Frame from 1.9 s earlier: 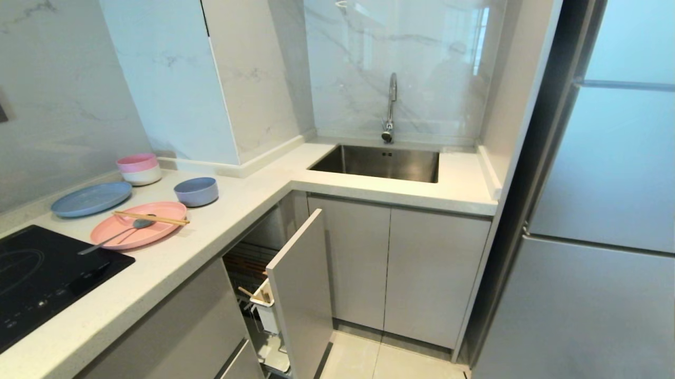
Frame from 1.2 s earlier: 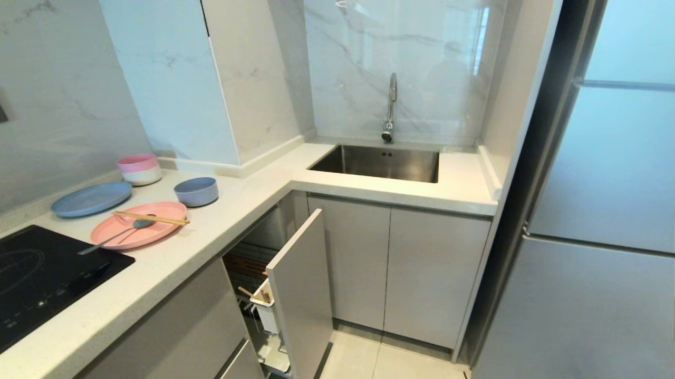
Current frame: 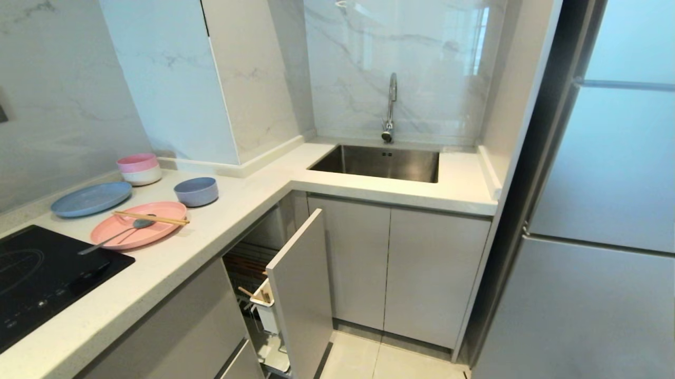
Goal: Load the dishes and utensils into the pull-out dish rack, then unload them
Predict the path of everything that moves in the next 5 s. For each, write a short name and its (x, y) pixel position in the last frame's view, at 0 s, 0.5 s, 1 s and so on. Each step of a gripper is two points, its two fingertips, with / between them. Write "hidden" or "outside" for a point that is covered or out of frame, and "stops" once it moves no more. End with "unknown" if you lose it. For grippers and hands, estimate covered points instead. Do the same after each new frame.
robot's left gripper: outside (78, 115)/(80, 115) (140, 167)/(142, 167) (196, 190)/(197, 190) (250, 193)/(251, 193) (261, 202)/(262, 202) (275, 219)/(276, 219) (280, 224)/(281, 225) (280, 234)/(281, 234) (275, 236)/(294, 238) (275, 243)/(304, 246)

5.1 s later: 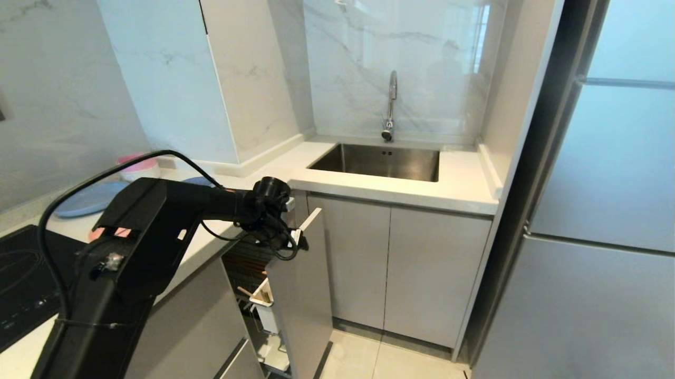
grey pull-out dish rack drawer: (287, 298) (289, 299) (298, 302) (306, 305) (309, 306) (312, 307) stops
robot's left gripper: (277, 245)/(307, 248) (286, 253)/(318, 258) (300, 261)/(335, 268) (319, 259)/(356, 261) (330, 264)/(367, 266) (339, 272)/(378, 275) (342, 273)/(381, 278) (335, 264)/(374, 271) (343, 241)/(360, 243) (332, 190)/(333, 190) (222, 107)/(223, 107)

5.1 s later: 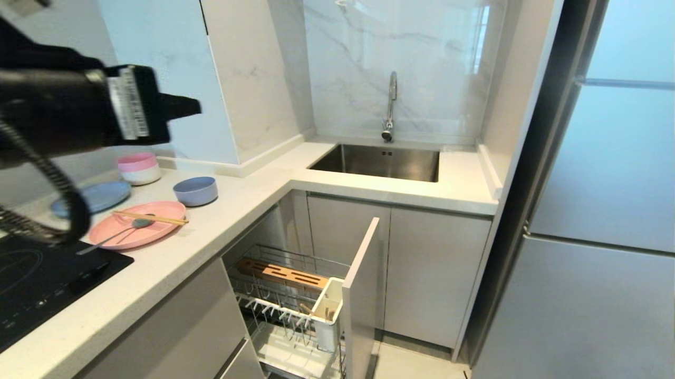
grey pull-out dish rack drawer: (316, 308) (316, 308) (316, 308) (316, 308) (316, 308) (316, 308) (316, 308) (316, 306) (314, 298) (309, 283) (304, 268)
blue bowl: (196, 192) (196, 192) (196, 192) (196, 192) (196, 192) (196, 192) (196, 192) (194, 189) (185, 178) (162, 160) (140, 142)
robot's left gripper: (192, 104)/(194, 104) outside outside outside outside outside outside stops

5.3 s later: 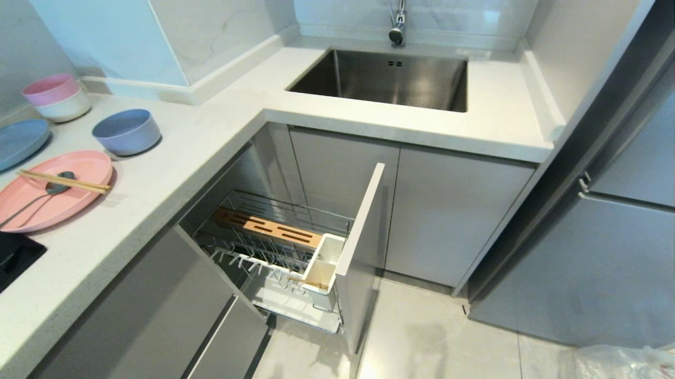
grey pull-out dish rack drawer: (302, 260) (295, 242) (288, 226) stops
blue bowl: (128, 133) (93, 112) (47, 89) (38, 84) stops
robot's left gripper: outside outside outside outside outside outside outside (5, 32)/(6, 32) (15, 37)/(16, 36) (6, 38)/(14, 34) (11, 54)/(61, 34)

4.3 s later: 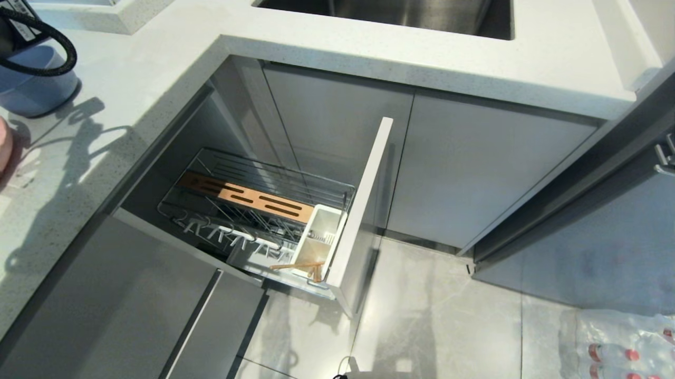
blue bowl: (35, 82) (35, 82) (35, 82) (35, 82) (35, 82) (35, 84) (36, 86) (27, 81) (20, 47) (104, 43) (208, 77)
robot's left gripper: (12, 38)/(14, 37) outside/(36, 31) (15, 61)/(74, 37) (23, 66)/(86, 40) (33, 72)/(97, 46) (46, 70)/(88, 53) (63, 61)/(66, 60) (52, 50)/(55, 49) outside outside (212, 0)/outside

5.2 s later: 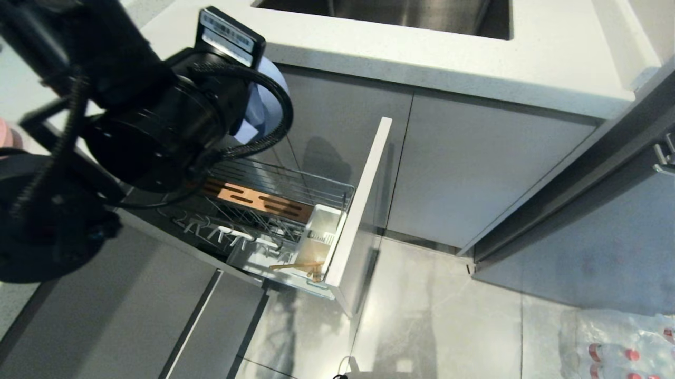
blue bowl: (251, 101) (277, 145) (281, 159) (284, 164) (292, 169) (293, 168) (295, 168) (299, 174) (301, 179) stops
robot's left gripper: (254, 51)/(255, 48) (281, 112)/(282, 110) (278, 127)/(278, 125) (283, 135)/(283, 133) (290, 144)/(290, 143) (290, 149)/(291, 148) (290, 143)/(290, 141) (294, 153)/(294, 152) (297, 158)/(297, 157) (296, 162)/(296, 161) (296, 169)/(296, 151)

